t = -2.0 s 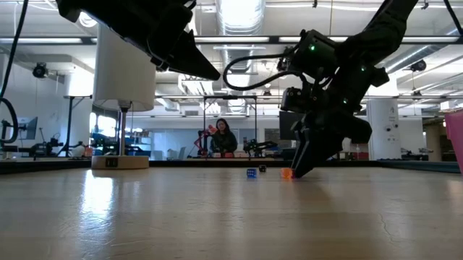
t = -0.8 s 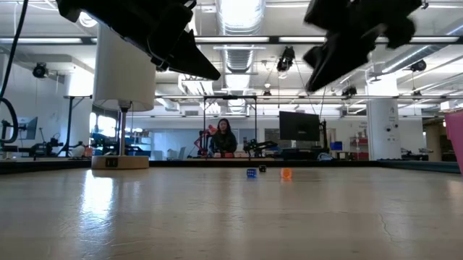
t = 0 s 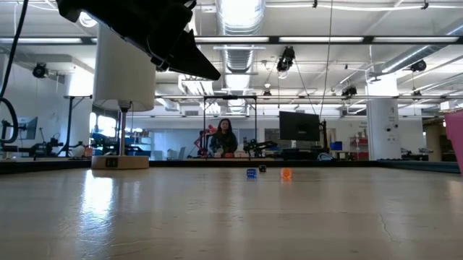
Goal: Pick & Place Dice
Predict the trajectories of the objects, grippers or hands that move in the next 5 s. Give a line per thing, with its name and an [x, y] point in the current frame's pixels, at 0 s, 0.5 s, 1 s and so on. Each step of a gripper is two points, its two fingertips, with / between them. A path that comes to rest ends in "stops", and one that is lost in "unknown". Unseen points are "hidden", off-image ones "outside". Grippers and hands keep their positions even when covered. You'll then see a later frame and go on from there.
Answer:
robot's right gripper: outside outside outside outside outside outside [323, 25]/[318, 28] [307, 80]/[305, 81] [302, 92]/[296, 93] [290, 123]/[283, 123] [285, 154]/[281, 153]

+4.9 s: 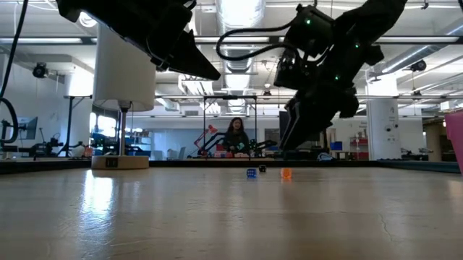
orange die: [286, 173] [284, 173] [259, 170] [222, 168] [209, 168] stops
blue die: [252, 173] [252, 173] [252, 173] [252, 173] [252, 173] [252, 173] [252, 173] [252, 173] [252, 173] [258, 148] [265, 123]
robot's right gripper: [285, 149]/[282, 148] [286, 167]/[283, 165] [286, 172]/[283, 170] [281, 167]/[278, 165] [262, 153]/[262, 153] [256, 151]/[256, 150] [251, 170]/[251, 168] [250, 173]/[250, 171] [250, 173]/[250, 172] [252, 171]/[252, 170] [283, 102]/[282, 103]

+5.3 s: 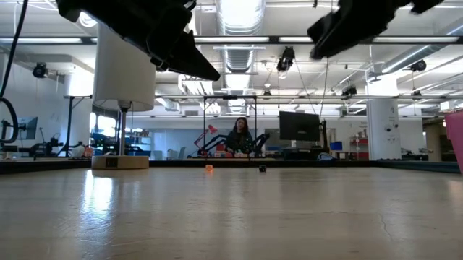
robot's right gripper: [316, 60]/[313, 62] outside outside outside outside outside outside outside outside outside outside

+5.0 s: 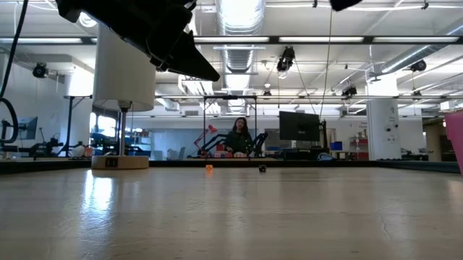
robot's right gripper: outside [327, 20]/[321, 24] [281, 82]/[280, 83] [273, 127]/[274, 126] [268, 125]/[270, 125] [265, 134]/[270, 136] [264, 159]/[269, 158] [260, 166]/[264, 165] [255, 159]/[259, 158] [256, 167]/[260, 166] [255, 173]/[258, 172]

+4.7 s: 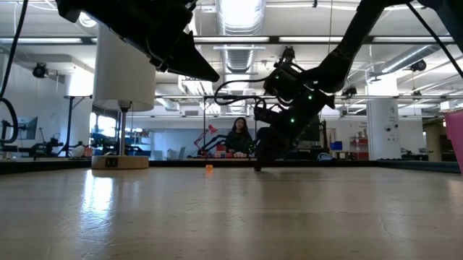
black die: [258, 168] [257, 168] [258, 168] [264, 121] hidden hidden hidden hidden hidden hidden hidden
robot's right gripper: [255, 167]/[259, 165] [255, 174]/[257, 172] [256, 170]/[257, 170] [260, 127]/[260, 127] [304, 62]/[303, 63] outside outside outside outside outside outside

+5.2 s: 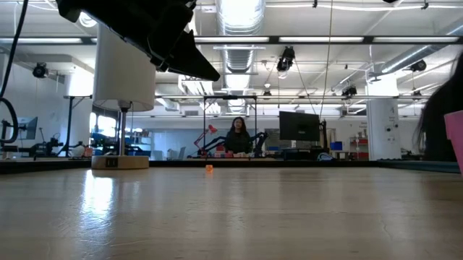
orange die: [209, 168] [209, 168] [209, 168] [209, 168] [209, 168] [209, 168] [210, 168] [210, 168] [216, 168] [242, 169] [256, 169]
robot's left gripper: [217, 77]/[218, 77] [217, 77]/[218, 77] [216, 79]/[217, 78] [203, 105]/[204, 105] [194, 139]/[196, 139] [205, 161]/[207, 161] [201, 167]/[203, 167] [201, 160]/[203, 160] [208, 169]/[210, 169] [241, 171]/[244, 171] [242, 146]/[245, 146]
robot's right gripper: outside outside outside outside [327, 11]/[323, 13] stops

